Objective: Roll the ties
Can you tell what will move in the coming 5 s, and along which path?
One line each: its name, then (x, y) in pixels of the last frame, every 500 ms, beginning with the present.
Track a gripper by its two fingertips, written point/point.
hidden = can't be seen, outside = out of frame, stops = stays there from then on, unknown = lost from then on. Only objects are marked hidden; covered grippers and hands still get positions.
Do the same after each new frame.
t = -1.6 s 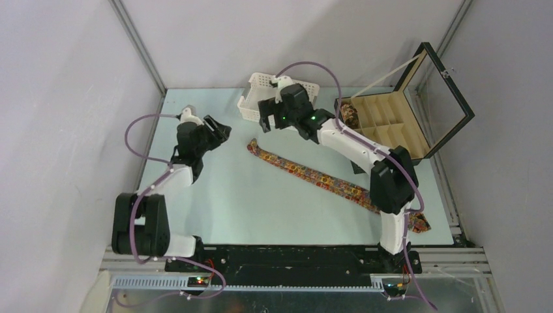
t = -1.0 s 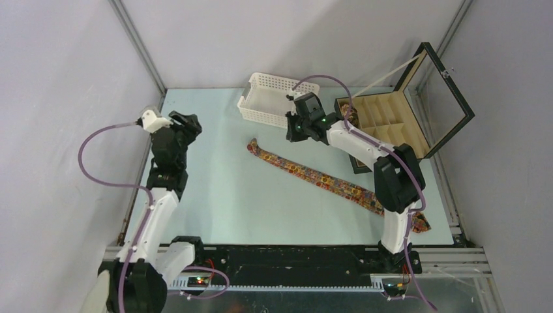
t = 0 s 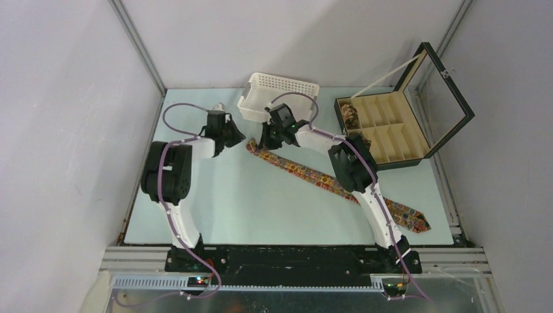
robot's left gripper: (245, 137)/(245, 137) (252, 142)/(252, 142) (255, 142)/(255, 142) (256, 145)/(256, 145) (257, 146)/(257, 146) stops
robot's right gripper: (259, 149)/(259, 149) (258, 148)/(258, 148) (258, 148)/(258, 148) (260, 148)/(260, 148) (268, 143)/(268, 143) (266, 143)/(266, 143) (265, 149)/(265, 149) stops

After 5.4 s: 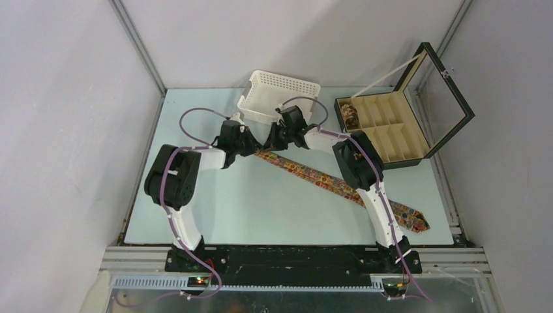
robot's left gripper: (262, 147)/(262, 147) (258, 139)/(262, 138) (248, 154)/(254, 150) (249, 154)/(255, 150) (251, 149)/(256, 145) stops
robot's right gripper: (263, 150)/(263, 150) (263, 150)/(263, 150) (263, 150)/(263, 150) (263, 150)/(263, 150) (263, 150)/(263, 150) (263, 150)/(263, 150) (263, 150)/(263, 150) (263, 150)/(263, 150) (263, 150)/(263, 150) (265, 150)/(270, 151) (273, 131)/(278, 132)

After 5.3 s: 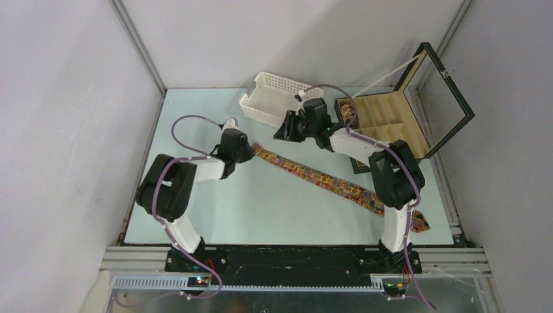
robot's left gripper: (253, 151)/(253, 151) (254, 150)/(254, 150) (258, 149)/(258, 149) (261, 153)/(261, 153) (264, 153)/(264, 153) (265, 157)/(265, 157) (265, 160)/(265, 160) (270, 162)/(270, 162) stops
robot's right gripper: (275, 136)/(280, 137) (278, 139)/(282, 140) (285, 137)/(289, 137) (290, 135)/(294, 136) (292, 133)/(296, 134) (292, 132)/(296, 133) (290, 132)/(294, 133) (285, 129)/(289, 131) (275, 132)/(281, 134) (267, 144)/(275, 145) (265, 149)/(273, 149)

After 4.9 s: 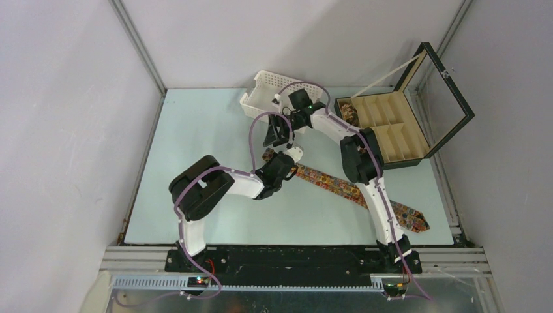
robot's left gripper: (273, 162)/(273, 162) (272, 162)/(272, 162) (273, 162)/(273, 162) (270, 157)/(275, 161) (262, 155)/(269, 157) (250, 148)/(257, 147) (256, 154)/(262, 152) (259, 153)/(264, 150) stops
robot's right gripper: (265, 145)/(274, 146) (265, 154)/(273, 154) stops

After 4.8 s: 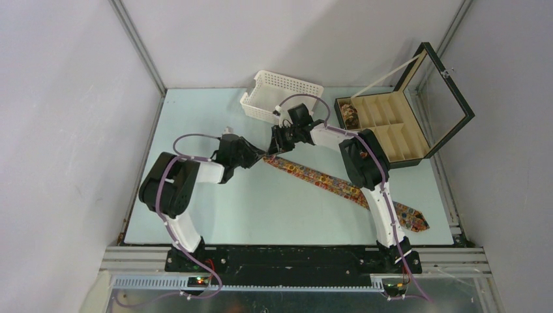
robot's right gripper: (268, 155)/(271, 154) (268, 155)/(271, 154) (267, 155)/(271, 154) (267, 146)/(277, 144) (275, 141)/(280, 140) (278, 148)/(283, 147) (281, 147)/(285, 146) (283, 149)/(287, 148) (284, 147)/(288, 146) stops

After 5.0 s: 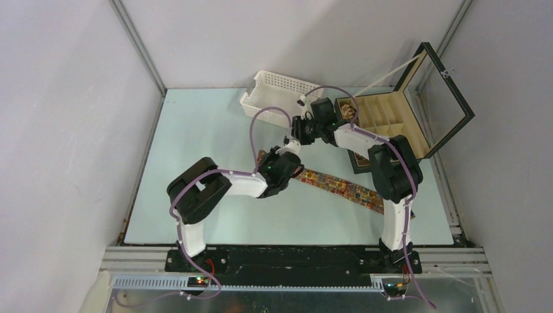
robot's left gripper: (265, 155)/(265, 155) (268, 157)/(268, 157) (271, 159)/(271, 159) (275, 162)/(275, 162) (278, 164)/(278, 164) (280, 165)/(280, 165) (281, 165)/(281, 165) (281, 165)/(281, 165) (281, 166)/(281, 166) (281, 165)/(282, 166) (278, 163)/(284, 167)
robot's right gripper: (285, 143)/(289, 143) (286, 143)/(291, 142) (285, 141)/(290, 141) (285, 142)/(291, 142) (276, 143)/(285, 142) (271, 151)/(279, 149) (271, 155)/(278, 154) (271, 156)/(275, 156) stops

